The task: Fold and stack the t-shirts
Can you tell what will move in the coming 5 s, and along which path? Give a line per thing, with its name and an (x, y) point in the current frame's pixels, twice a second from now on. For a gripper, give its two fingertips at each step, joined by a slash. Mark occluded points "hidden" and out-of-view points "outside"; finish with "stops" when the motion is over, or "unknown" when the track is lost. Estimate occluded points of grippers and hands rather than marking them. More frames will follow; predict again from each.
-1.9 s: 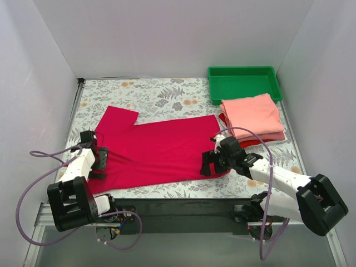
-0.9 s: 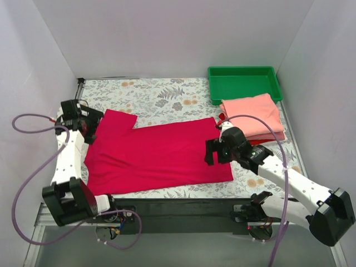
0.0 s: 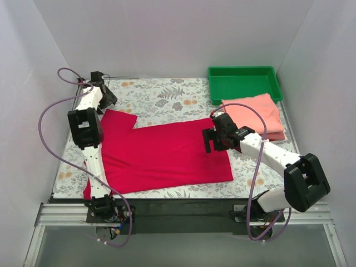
crimson t-shirt: (156, 155) (156, 155) (156, 155) (156, 155) (156, 155) (156, 156) (156, 156) (156, 158) (157, 163) (158, 165) (158, 166)
robot's left gripper: (103, 113)/(113, 105) (106, 115)/(111, 112) (108, 116)/(109, 116) (109, 118)/(109, 118) (108, 123)/(109, 123) (107, 122)/(108, 121) (106, 123)/(107, 123) (105, 132)/(106, 131) (102, 142)/(103, 141) (99, 154)/(100, 153) (95, 167)/(95, 166)
robot's right gripper: (207, 149)/(224, 146) (207, 151)/(224, 147) (203, 138)/(220, 134) (197, 112)/(214, 109) (204, 119)/(217, 117) (210, 122)/(214, 121) (211, 122)/(211, 122) (214, 125)/(214, 125) (217, 133)/(217, 133) (219, 139)/(219, 139) (221, 140)/(221, 140)

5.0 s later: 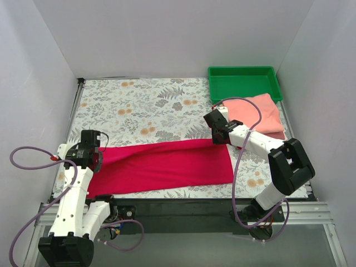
crimson t-shirt: (158, 166) (159, 167) (160, 168) (160, 168) (165, 161) (172, 148) (175, 141) stops
robot's left gripper: (96, 165)/(96, 163) (96, 177)/(96, 176) (89, 184)/(94, 162) (110, 172)/(118, 153) (115, 165)/(126, 150) (151, 104)/(162, 93) (162, 97)/(174, 88) (166, 92)/(180, 87) (160, 106)/(168, 103) (160, 106)/(166, 104) (158, 108)/(162, 106)
robot's right gripper: (221, 140)/(221, 140) (223, 143)/(223, 143) (220, 146)/(231, 146) (194, 154)/(209, 150) (194, 157)/(209, 153) (186, 186)/(198, 178) (180, 190)/(192, 180) (197, 178)/(212, 173) (208, 173)/(226, 170) (210, 176)/(228, 173) (210, 176)/(228, 173)

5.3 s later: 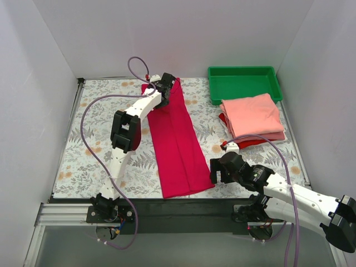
crimson t-shirt: (175, 140) (175, 140) (175, 140) (175, 140) (175, 140) (175, 140) (175, 140) (175, 141) (175, 144) (176, 143) (175, 132)
robot's left gripper: (157, 107)/(160, 106) (157, 110)/(158, 110) (154, 117)/(159, 114) (144, 127)/(158, 120) (156, 175)/(174, 169) (153, 198)/(166, 196) (157, 197)/(167, 195) (164, 195)/(166, 195) (158, 198)/(160, 197) (160, 190)/(161, 189) (165, 160)/(166, 159)
robot's right gripper: (210, 176)/(228, 173) (210, 176)/(228, 173) (210, 175)/(227, 173) (210, 175)/(227, 172) (209, 177)/(226, 173) (207, 185)/(222, 182) (207, 185)/(218, 182) (211, 184)/(212, 184) (205, 198)/(205, 198) (201, 187)/(201, 187) (200, 155)/(200, 155)

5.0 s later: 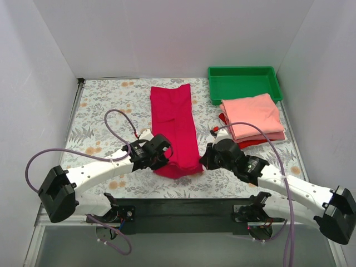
crimson t-shirt: (175, 133) (175, 127) (175, 124) (174, 123) (174, 123) (174, 123) (174, 123) (173, 125) (173, 137) (177, 150) (176, 142)
robot's left gripper: (165, 163)/(166, 162) (160, 141)/(161, 141) (157, 134)/(158, 133) (153, 132)/(161, 127) (147, 136)/(161, 126) (147, 161)/(159, 153) (153, 158)/(155, 157) (154, 159)/(154, 158) (157, 174)/(157, 174) (159, 183)/(160, 183) (162, 158)/(163, 157)
robot's right gripper: (200, 159)/(200, 159) (193, 136)/(193, 136) (191, 125)/(191, 125) (188, 120)/(190, 120) (187, 128)/(201, 126) (193, 151)/(206, 151) (194, 154)/(202, 154) (196, 157)/(196, 157) (203, 172)/(203, 172) (208, 180)/(208, 180) (202, 150)/(202, 150)

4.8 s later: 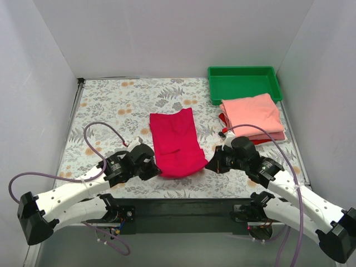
crimson t-shirt: (176, 145) (176, 137) (176, 134) (174, 131) (173, 128) (174, 128) (174, 128) (173, 128) (172, 129) (187, 135) (206, 135)
robot's left gripper: (160, 172)/(161, 171) (155, 143)/(156, 142) (151, 128)/(152, 128) (148, 118)/(149, 117) (147, 115)/(149, 114) (140, 115)/(154, 105) (131, 138)/(144, 126) (127, 148)/(139, 134) (123, 151)/(135, 136) (120, 153)/(132, 138) (121, 154)/(133, 139)
robot's right gripper: (206, 166)/(206, 166) (201, 136)/(201, 136) (196, 125)/(196, 125) (191, 114)/(191, 114) (191, 108)/(191, 108) (190, 107)/(202, 107) (188, 125)/(200, 123) (185, 131)/(194, 129) (187, 132)/(187, 132) (203, 129)/(203, 129) (228, 120)/(228, 120)

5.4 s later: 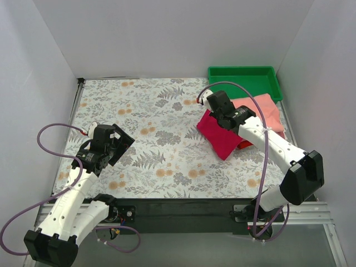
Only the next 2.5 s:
crimson t-shirt: (221, 134) (224, 121) (234, 114) (245, 114) (246, 117) (246, 117)
robot's left gripper: (121, 154)/(133, 139) (121, 154)/(133, 140) (121, 154)/(134, 139) (122, 154)/(135, 139) (122, 151)/(134, 136) (117, 147)/(130, 132)
robot's right gripper: (232, 114)/(232, 114) (232, 103)/(232, 103) (245, 95)/(245, 95) (260, 107)/(278, 101) (265, 100)/(286, 101) (250, 135)/(269, 137)

